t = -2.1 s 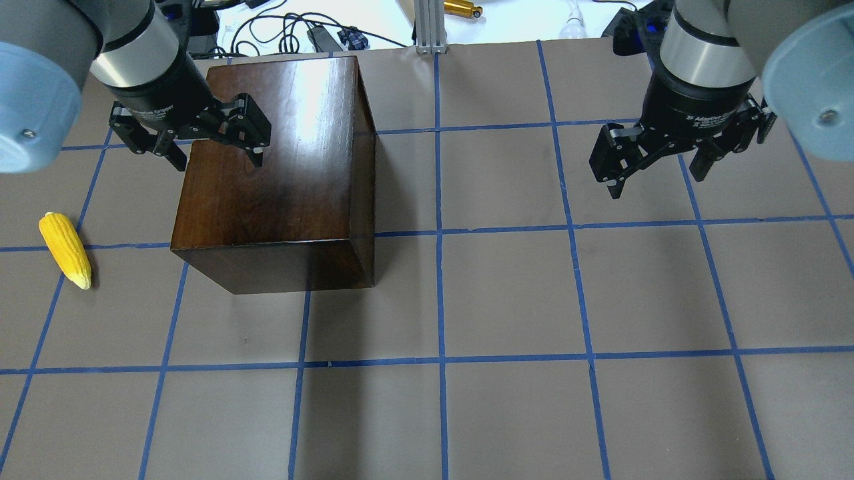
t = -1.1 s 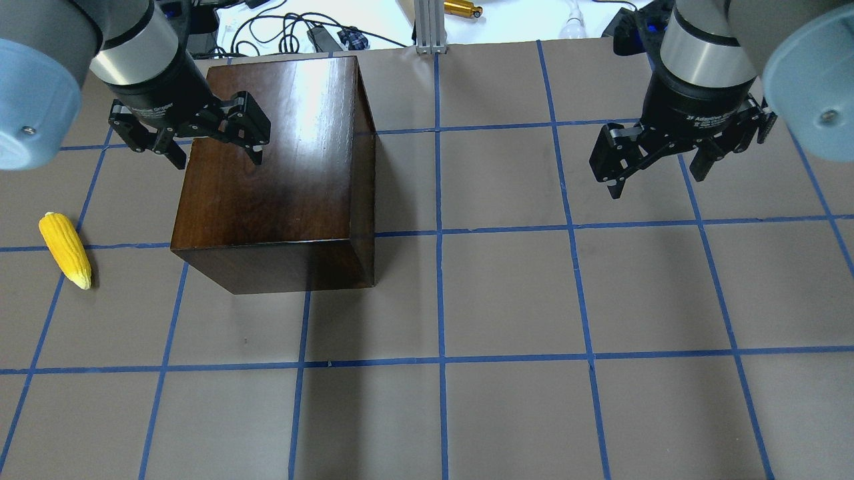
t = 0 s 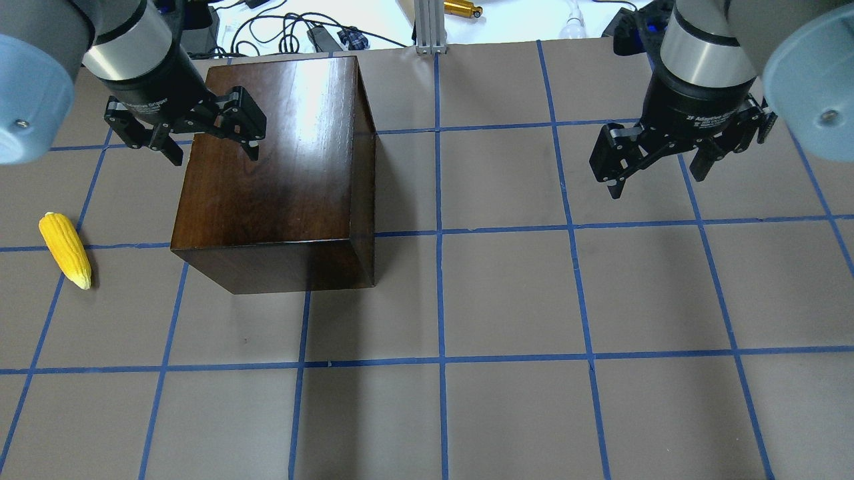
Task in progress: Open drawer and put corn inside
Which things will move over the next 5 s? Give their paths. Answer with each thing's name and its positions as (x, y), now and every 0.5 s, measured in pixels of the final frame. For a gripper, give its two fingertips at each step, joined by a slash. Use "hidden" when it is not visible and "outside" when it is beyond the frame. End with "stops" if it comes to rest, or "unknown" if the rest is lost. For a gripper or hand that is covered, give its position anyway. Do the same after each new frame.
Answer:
robot's left gripper: (184, 160)/(253, 154) (136, 149)/(204, 139) (46, 153)/(113, 142) (30, 163)/(90, 154) (63, 184)/(109, 178) (108, 182)/(143, 173) (135, 180)/(167, 165) (152, 181)/(184, 166) (159, 181)/(190, 166) (171, 179)/(200, 164) (176, 186)/(205, 171)

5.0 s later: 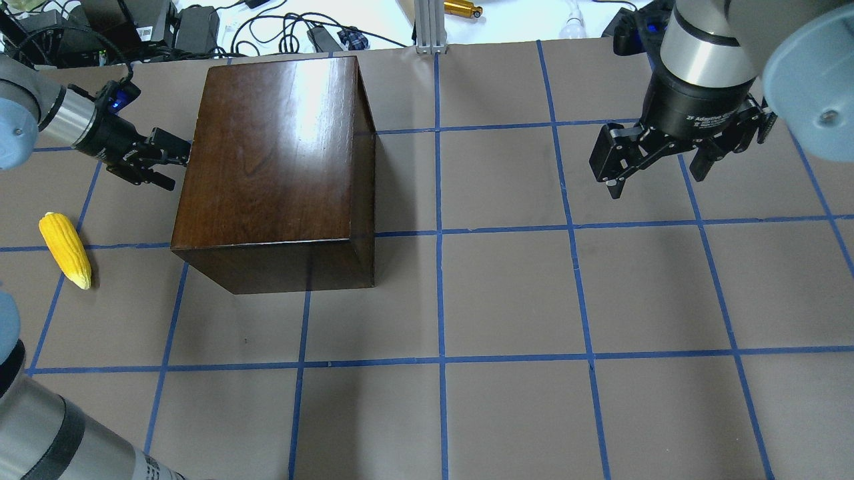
wooden drawer with pale interior: hidden (232, 173) (225, 173) (214, 173) (193, 176) (180, 177) (167, 180) stops
robot's left gripper: (176, 185)/(205, 170) (179, 189)/(208, 174) (174, 187)/(203, 173) (158, 191)/(187, 176) (135, 198)/(165, 183) (119, 202)/(149, 186) (105, 209)/(136, 192) (94, 208)/(126, 192) (79, 194)/(114, 178) (46, 178)/(86, 163) outside/(51, 182)

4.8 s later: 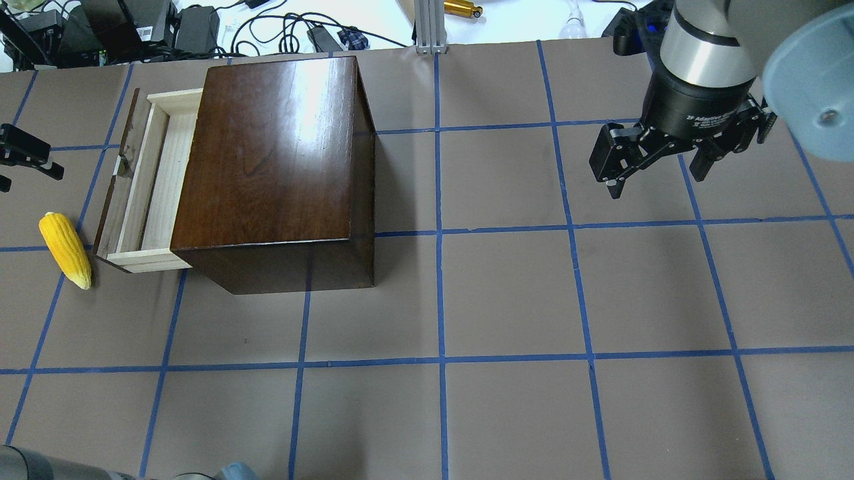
yellow corn cob: (65, 248) (65, 248) (65, 249) (60, 256) (57, 263) (59, 264) (58, 264) (36, 252) (10, 230) (3, 199) (44, 173)
robot's left gripper: (11, 187)/(59, 175) outside/(50, 196) (13, 219)/(60, 213) (37, 227)/(79, 224) (49, 237)/(90, 234) (58, 241)/(93, 239) (69, 243)/(88, 242) (54, 233)/(74, 231) (21, 212)/(38, 211) (11, 190)/(14, 190) (65, 158)/(68, 158)

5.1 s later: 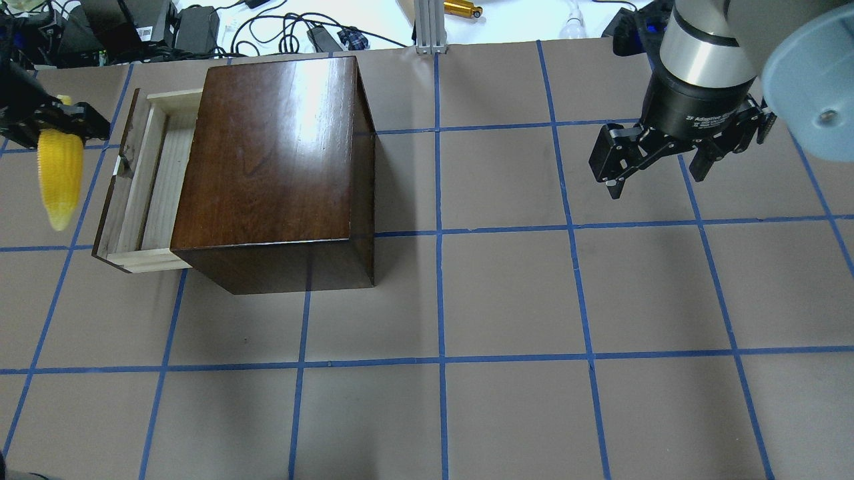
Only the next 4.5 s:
yellow corn cob: (60, 168) (112, 162) (130, 167) (144, 173) (156, 177) stops
robot's left gripper: (85, 150)/(88, 150) (138, 142)/(140, 141) (154, 155)/(156, 155) (146, 155)/(165, 152) (119, 143)/(171, 135) (110, 130)/(168, 124) (101, 129)/(165, 125) (171, 130)/(234, 126) (217, 135)/(280, 133) (213, 137)/(277, 136)

